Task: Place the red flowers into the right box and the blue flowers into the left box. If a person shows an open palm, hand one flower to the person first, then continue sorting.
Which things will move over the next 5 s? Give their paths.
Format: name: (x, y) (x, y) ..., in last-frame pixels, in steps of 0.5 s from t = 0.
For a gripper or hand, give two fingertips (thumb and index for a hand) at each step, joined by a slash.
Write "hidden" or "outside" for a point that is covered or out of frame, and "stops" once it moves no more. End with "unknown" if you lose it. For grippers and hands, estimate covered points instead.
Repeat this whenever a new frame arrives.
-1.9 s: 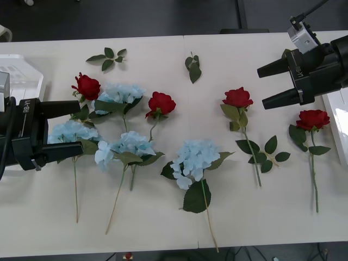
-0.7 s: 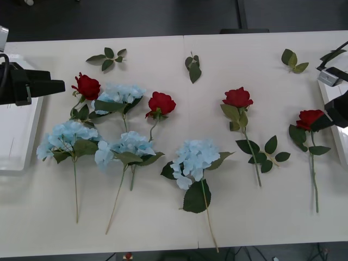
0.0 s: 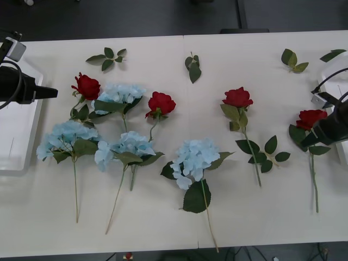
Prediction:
red rose: (80, 108) (80, 108) (80, 108) (80, 108) (82, 108) (80, 110) (74, 100) (50, 63) (66, 48) (111, 52) (156, 55)
red rose: (311, 146) (311, 146) (311, 146) (311, 146) (308, 146) (302, 147) (294, 136) (325, 83) hidden hidden hidden
green leaf sprig: (87, 116) (87, 116) (87, 116) (87, 116) (92, 118) (87, 116) (79, 110) (52, 77) (68, 60) (116, 60) (163, 59)
robot's left gripper: (55, 92)/(35, 82) (70, 101)/(50, 89) (83, 109)/(63, 96) (90, 112)/(70, 99) (93, 114)/(73, 101) (84, 107)/(81, 105) (80, 100)/(80, 100) (53, 62)/(53, 62) (39, 26)/(39, 26) (76, 31)/(76, 31) (151, 45)/(151, 45)
robot's right gripper: (305, 144)/(330, 137) (291, 145)/(316, 140) (290, 138)/(315, 134) (289, 139)/(315, 135) (288, 140)/(309, 137) (298, 138)/(298, 138) (288, 133)/(288, 133) (313, 69)/(313, 69) outside outside outside

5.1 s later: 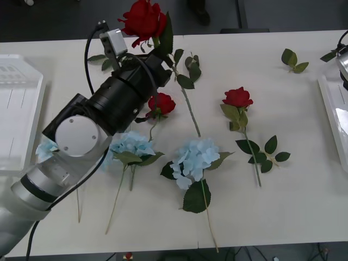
red rose: (165, 55) (203, 43) (219, 36) (219, 36) (219, 36) (219, 36) (219, 36) (220, 39) (221, 43) (223, 46) (276, 50)
green leaf sprig: (173, 59) (211, 44) (227, 36) (227, 36) (227, 36) (227, 36) (227, 37) (228, 43) (229, 50) (230, 57) (249, 72)
robot's left gripper: (163, 46)/(163, 46) (209, 28)/(209, 28) (215, 20)/(215, 20) (215, 20)/(215, 20) (216, 21)/(215, 21) (216, 21)/(215, 21) (216, 21)/(215, 21) (218, 21)/(213, 21) (235, 20)/(199, 21) stops
robot's right gripper: outside outside (331, 90)/outside (297, 124)/(298, 111) (274, 118)/(268, 114) (232, 111)/(227, 112) (226, 110)/(226, 110) (226, 110)/(226, 110) (226, 110)/(226, 110) (244, 110)/(244, 110) (295, 105)/(295, 105)

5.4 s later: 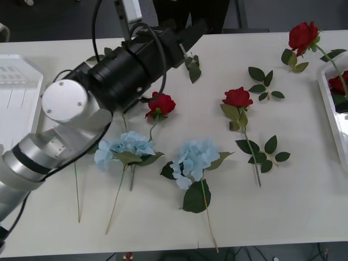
red rose: (319, 53) (344, 59) (343, 46) (346, 27) hidden hidden hidden hidden hidden hidden hidden
human hand: outside (153, 61)/(169, 81) (151, 63)/(167, 82) (150, 61)/(167, 79) (176, 45)/(187, 54) (191, 36)/(198, 38) outside outside (158, 2)/(162, 2) outside outside
robot's left gripper: (200, 21)/(173, 21) (118, 71)/(110, 58) (100, 79)/(95, 73) stops
robot's right gripper: (338, 109)/(339, 109) outside (344, 106)/(344, 106) (323, 45)/(323, 46) (284, 9)/(284, 9) outside outside outside outside (230, 32)/(240, 20) (235, 77)/(251, 73)

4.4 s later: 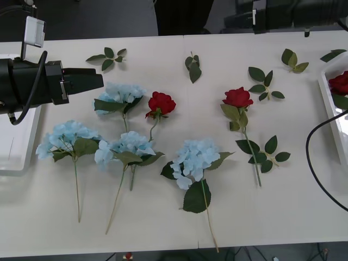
red rose: (240, 122) (240, 122) (240, 122) (240, 122) (240, 122) (240, 122) (240, 122) (243, 120) (247, 119) (251, 117) (250, 117)
blue hydrangea: (71, 153) (71, 153) (71, 153) (71, 153) (71, 153) (71, 153) (71, 153) (68, 148) (65, 141) (61, 135) hidden
green leaf sprig: (263, 153) (263, 153) (263, 153) (263, 153) (263, 153) (263, 153) (263, 153) (266, 152) (271, 150) (275, 148) (275, 148)
robot's left gripper: (100, 80)/(95, 73) (100, 80)/(95, 73) (100, 80)/(95, 73) (91, 83)/(91, 81) (63, 147)/(53, 149) (77, 174)/(53, 175) (90, 177)/(64, 176) (93, 179)/(72, 176) (82, 178)/(82, 178) (63, 162)/(63, 162) outside
robot's right gripper: (225, 19)/(235, 8) (235, 70)/(249, 65) (236, 92)/(256, 82) (246, 119)/(265, 106) (250, 124)/(271, 111) (244, 126)/(265, 112) (239, 130)/(261, 116) (243, 126)/(255, 118) (247, 124)/(254, 120) (250, 122)/(251, 122) (240, 126)/(260, 115)

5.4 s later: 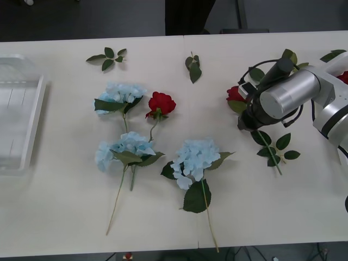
red rose: (250, 117) (250, 117) (253, 116) (294, 86) hidden hidden hidden hidden hidden hidden hidden
blue hydrangea: (121, 111) (121, 111) (121, 111) (121, 111) (121, 111) (121, 111) (121, 111) (122, 108) (76, 88) hidden hidden
blue hydrangea: (126, 164) (126, 164) (126, 164) (126, 164) (126, 164) (126, 164) (126, 164) (126, 164) (115, 166) (107, 167) (104, 166)
robot's left gripper: outside outside (23, 98)/outside (95, 103)/(67, 112) (137, 115)/(110, 122) (138, 116)/(112, 121) (134, 118)/(120, 122) (127, 119)/(127, 119) (93, 97)/(93, 97) outside outside
robot's right gripper: (240, 126)/(261, 116) (246, 126)/(259, 119) (253, 124)/(253, 124) (272, 104)/(272, 104) outside outside outside outside (299, 104)/(323, 95) (252, 143)/(274, 134) (230, 166)/(257, 157)

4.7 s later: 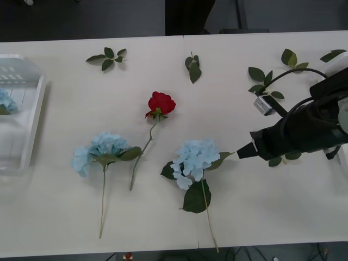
blue hydrangea: (104, 166) (104, 166) (104, 166) (104, 166) (104, 166) (104, 166) (105, 166) (108, 167) (107, 164) (106, 159) (64, 134)
blue hydrangea: (197, 175) (197, 175) (197, 175) (197, 175) (197, 175) (197, 176) (197, 176) (202, 147) (202, 91) (172, 49) (148, 31)
robot's left gripper: outside outside outside (9, 119)/outside (64, 157)/(35, 151) (91, 185)/(60, 179) (113, 195)/(85, 186) (120, 185)/(99, 179) (108, 179)/(107, 179) (107, 170)/(107, 170) (88, 160)/(88, 160)
robot's right gripper: (240, 153)/(264, 145) (225, 176)/(252, 165) (219, 194)/(248, 183) (203, 199)/(232, 188) (194, 199)/(222, 189) (193, 197)/(214, 190) (203, 193)/(204, 193) (207, 165)/(207, 165) (207, 113)/(207, 113) (180, 65)/(180, 64) (146, 52)/(147, 52)

